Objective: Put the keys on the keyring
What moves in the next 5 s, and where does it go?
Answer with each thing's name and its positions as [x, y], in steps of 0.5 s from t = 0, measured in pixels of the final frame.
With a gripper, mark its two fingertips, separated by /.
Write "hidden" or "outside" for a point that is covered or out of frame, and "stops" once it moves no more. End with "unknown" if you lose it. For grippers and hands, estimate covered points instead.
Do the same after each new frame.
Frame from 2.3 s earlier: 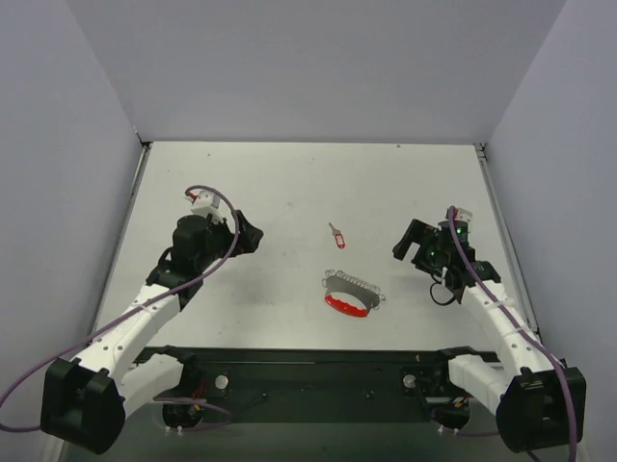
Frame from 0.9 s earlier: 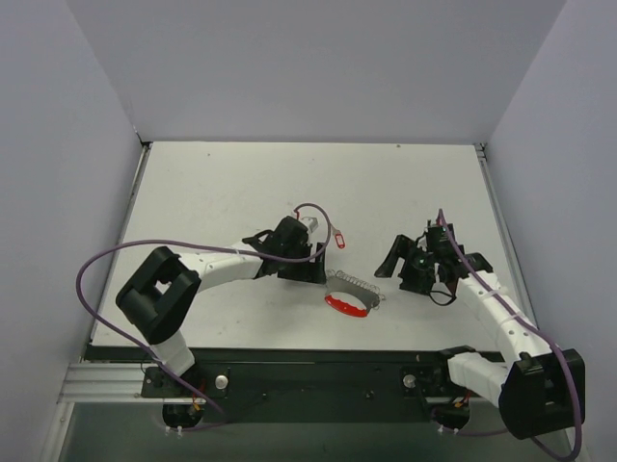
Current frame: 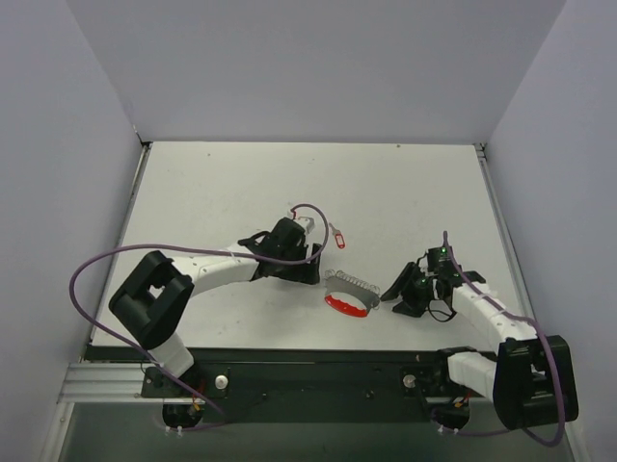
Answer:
metal keyring holder with red handle: [352, 293] [352, 293] [352, 293] [352, 293] [347, 288] [317, 264] [309, 268] [320, 274] [332, 278] [333, 279] [322, 279]
robot's left gripper: [293, 275]/[318, 280] [309, 283]/[324, 284] [318, 286]/[326, 286] [324, 283]/[324, 283] [322, 277]/[322, 277] [318, 246]/[318, 246] [314, 255]/[314, 255] [317, 257]/[317, 257] stops
robot's right gripper: [381, 300]/[390, 307] [381, 297]/[390, 304] [382, 296]/[391, 304] [385, 291]/[395, 298] [386, 282]/[399, 290] [376, 258]/[399, 263] [359, 240]/[376, 238] [324, 255]/[333, 249] [324, 251]/[328, 248] [322, 251]/[323, 250] [321, 251]/[322, 250]

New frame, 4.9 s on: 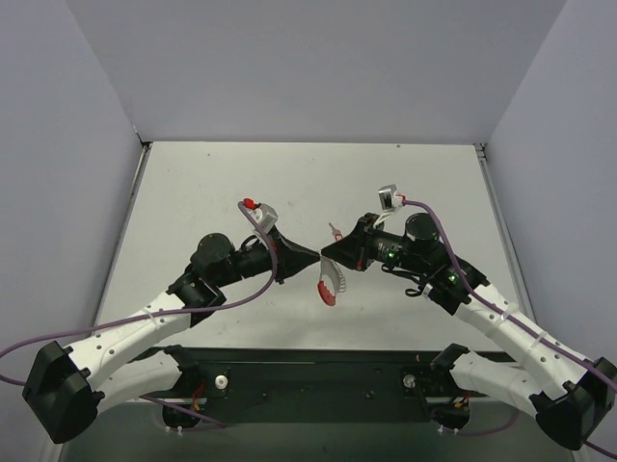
metal keyring holder with red handle: [331, 280] [312, 276] [310, 274] [321, 273] [332, 276] [325, 282] [331, 282] [330, 288] [324, 290] [325, 288] [330, 288]
robot's left gripper: [319, 256]/[319, 256] [320, 255]/[320, 255] [320, 254]/[320, 254] [320, 253]/[320, 253] [319, 251]/[321, 255] [304, 236]/[319, 258] [306, 239]/[317, 263] [320, 256]/[323, 275] [324, 260]/[325, 273] [327, 265]/[327, 268] [327, 265]/[327, 265]
robot's right gripper: [322, 250]/[322, 250] [319, 253]/[320, 251] [320, 253]/[326, 247] [323, 252]/[323, 251] [323, 252]/[323, 251] [327, 260]/[327, 260] stops

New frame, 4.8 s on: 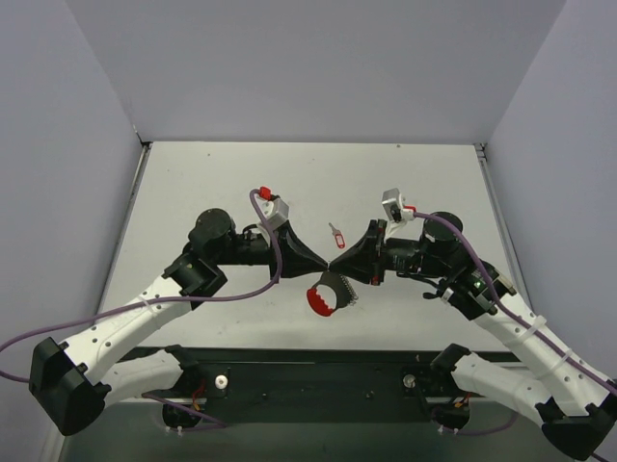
metal keyring holder with red handle: [332, 293] [326, 280] [320, 276] [308, 269] [296, 267] [288, 269] stops
key with red tag: [337, 236] [337, 236] [337, 236] [337, 236] [337, 236] [337, 236] [337, 236] [337, 236] [335, 237] [333, 240] [326, 245]
robot's left gripper: [327, 266]/[327, 266] [324, 261]/[324, 261] [317, 257]/[317, 257] [305, 252]/[305, 252] [292, 247]/[292, 247] [284, 251]/[284, 251] stops
robot's right gripper: [329, 265]/[329, 264] [335, 263]/[349, 238] [348, 246]/[366, 226] [347, 233]/[373, 231] [341, 223]/[366, 225] [336, 223]/[349, 225] [336, 227]/[344, 229] [335, 232]/[341, 234] [336, 234]/[336, 234] [334, 233]/[334, 233] [323, 250]/[323, 250]

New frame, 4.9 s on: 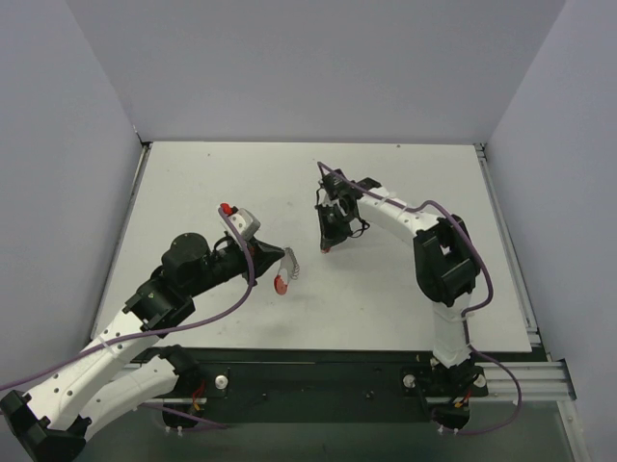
metal keyring holder with red handle: [286, 269] [286, 269] [286, 269] [286, 269] [286, 269] [286, 269] [286, 269] [286, 269] [290, 277] [295, 282] [295, 280]
key with red tag: [326, 245] [326, 244] [326, 244] [325, 249] [326, 251] hidden [336, 245] [337, 251] [335, 265] [331, 268] [331, 271]
robot's left gripper: [283, 251]/[283, 251] [282, 250]/[282, 250] [282, 250]/[282, 250] [282, 250]/[282, 250] [282, 250]/[282, 250] [282, 250]/[282, 250] [282, 251]/[282, 251] [282, 251]/[282, 251] [286, 258]/[286, 258] [292, 267]/[292, 267] [292, 264]/[292, 264]
robot's right gripper: [323, 247]/[323, 247] [323, 253]/[334, 250] [321, 249]/[330, 248] [322, 257]/[331, 256] [326, 254]/[328, 253] [328, 253]/[328, 253] [336, 247]/[336, 247] [341, 248]/[341, 248] [338, 261]/[338, 261] [333, 264]/[333, 264] [333, 267]/[333, 267]

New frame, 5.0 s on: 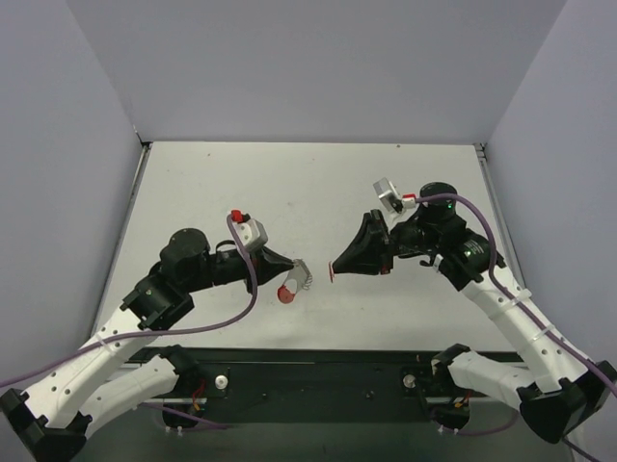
key with red tag: [332, 271] [316, 277] [309, 278] [308, 275] [309, 275] [307, 279] [304, 281] stops
robot's left gripper: [293, 263]/[293, 263] [282, 262]/[282, 262] [285, 272]/[285, 272] [288, 277]/[288, 277] stops
robot's right gripper: [332, 267]/[332, 267] [319, 274]/[319, 274] [311, 275]/[311, 275] [310, 270]/[310, 270] [310, 272]/[310, 272] [307, 274]/[307, 274] [304, 277]/[304, 277] [302, 279]/[302, 279] stops

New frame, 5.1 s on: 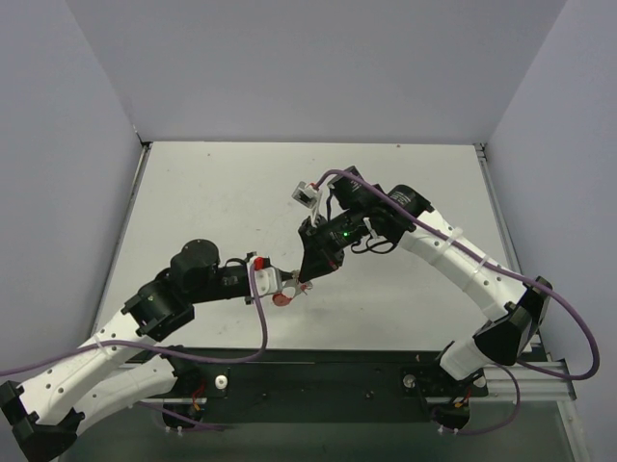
metal keyring holder with red handle: [291, 288] [294, 286] [302, 280] [312, 269] [322, 251] [306, 252] [286, 258] [280, 264] stops
key with red tag: [302, 285] [299, 285] hidden hidden [348, 293] [353, 294] [354, 295] [354, 295] [354, 295] [352, 292] [344, 264]
robot's left gripper: [292, 275]/[292, 275] [295, 271]/[295, 271] [303, 269]/[303, 269] [309, 253]/[309, 253] [314, 235]/[314, 235] [302, 239]/[302, 239] [272, 245]/[272, 245] [274, 250]/[274, 250] stops
robot's right gripper: [298, 278]/[298, 278] [296, 277]/[296, 277] [300, 276]/[300, 276] [302, 271]/[305, 265] [330, 280]/[333, 250] [334, 250]/[353, 228] [341, 261]/[361, 254] [350, 277]/[360, 276] [354, 289]/[358, 289] [354, 289]/[354, 289] [345, 262]/[345, 262]

